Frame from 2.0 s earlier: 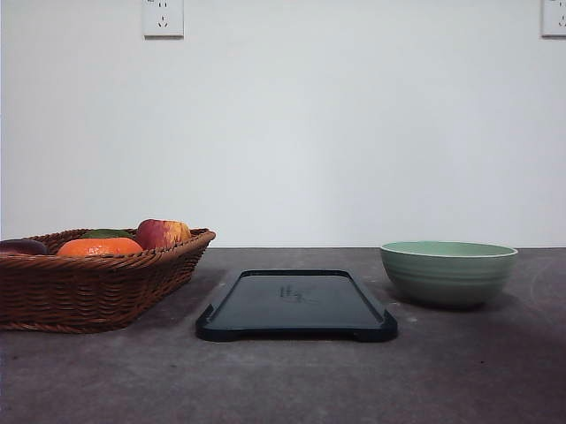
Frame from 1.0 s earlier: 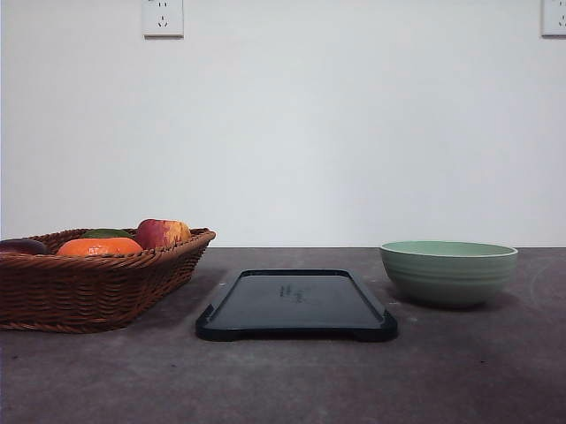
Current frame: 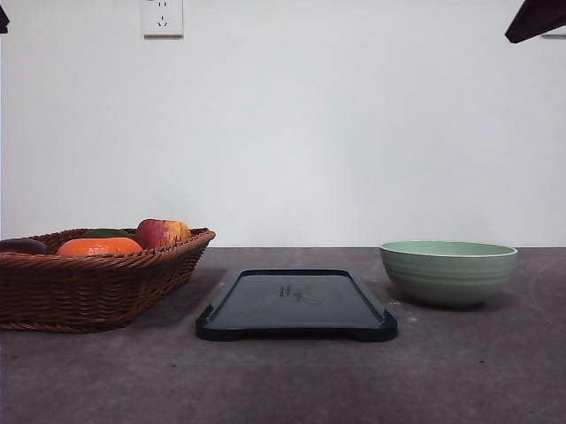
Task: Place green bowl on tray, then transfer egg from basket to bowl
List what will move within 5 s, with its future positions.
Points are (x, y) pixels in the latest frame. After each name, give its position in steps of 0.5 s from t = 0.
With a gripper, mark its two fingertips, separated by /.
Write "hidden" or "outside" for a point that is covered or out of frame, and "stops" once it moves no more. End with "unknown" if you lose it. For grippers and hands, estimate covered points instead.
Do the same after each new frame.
green bowl: (448, 274) (448, 274) (448, 274) (448, 274) (448, 274) (451, 273) (417, 232) (353, 163) (300, 221) (278, 254) (276, 268)
left gripper: (0, 44)/(5, 32) (0, 38)/(16, 24) (0, 34)/(25, 19) stops
right gripper: (506, 35)/(513, 42) (499, 46)/(533, 56) (490, 74)/(546, 85) (478, 172)/(534, 177) (484, 239)/(533, 244) (492, 264)/(517, 267) (468, 221)/(475, 222) (402, 150)/(409, 151) (349, 212)/(356, 213) (323, 245)/(337, 248) (317, 243)/(341, 248)

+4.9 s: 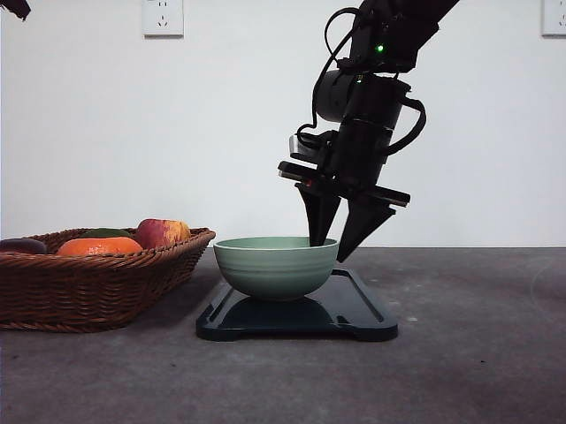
brown egg: hidden hidden hidden hidden hidden hidden hidden hidden hidden (88, 242) (134, 173)
left gripper: (0, 34)/(26, 19) (0, 34)/(25, 19) (0, 34)/(25, 19) (0, 41)/(33, 26) (33, 123)/(78, 108) (60, 199)/(114, 190) (71, 246)/(126, 240) (70, 273)/(124, 267) (69, 268)/(118, 265) (70, 250)/(113, 251) (117, 180)/(164, 182)
right gripper: (317, 256)/(340, 261) (318, 188)/(348, 193) (396, 165)/(431, 171) (473, 112)/(510, 123) (487, 100)/(525, 112) (488, 101)/(526, 114) (492, 106)/(529, 118) (494, 108)/(532, 121) stops

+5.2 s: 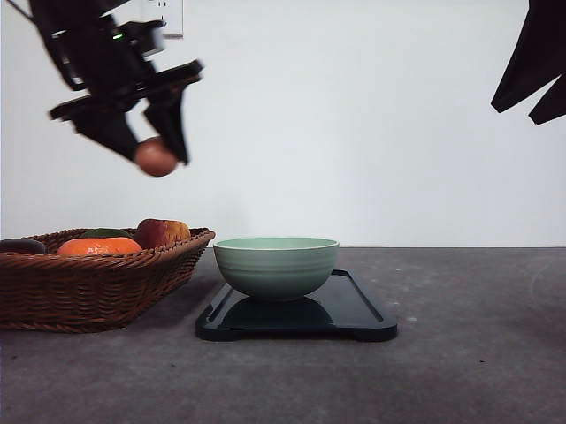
brown egg: (157, 156) (240, 148) (271, 230) (271, 247) (272, 262) hidden hidden hidden hidden hidden hidden
left gripper: (140, 163)/(187, 164) (225, 155)/(269, 153) (257, 234)/(299, 235) (257, 251)/(297, 252) (258, 267)/(297, 267) (259, 249)/(310, 247) (208, 180)/(268, 168) (59, 184)/(119, 170) (0, 75)/(19, 57) outside outside
right gripper: (496, 110)/(534, 123) (497, 111)/(535, 124) (499, 113)/(537, 125) (501, 115)/(539, 127) (502, 117)/(541, 130) (502, 117)/(541, 130) (502, 117)/(541, 130) (502, 118)/(541, 130) (504, 119)/(539, 131) (512, 123)/(523, 131) (512, 123)/(523, 130)

